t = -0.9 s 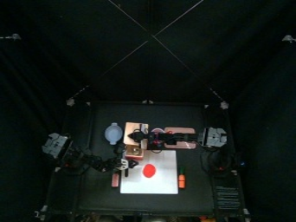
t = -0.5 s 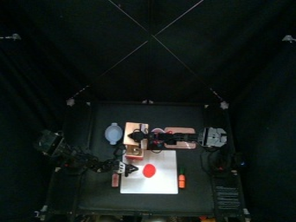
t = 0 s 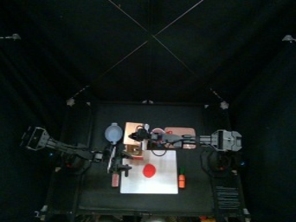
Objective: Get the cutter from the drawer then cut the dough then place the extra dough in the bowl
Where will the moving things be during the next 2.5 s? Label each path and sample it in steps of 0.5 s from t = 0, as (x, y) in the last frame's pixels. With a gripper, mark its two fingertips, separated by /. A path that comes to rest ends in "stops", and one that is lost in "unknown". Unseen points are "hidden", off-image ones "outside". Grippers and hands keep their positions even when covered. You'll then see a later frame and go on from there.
left gripper: (133, 158)/(132, 168) (124, 149)/(123, 161) stops
right gripper: (129, 137)/(129, 136) (133, 151)/(133, 148) (133, 151)/(133, 148) (132, 150)/(132, 148) (133, 149)/(133, 148) (137, 147)/(137, 146)

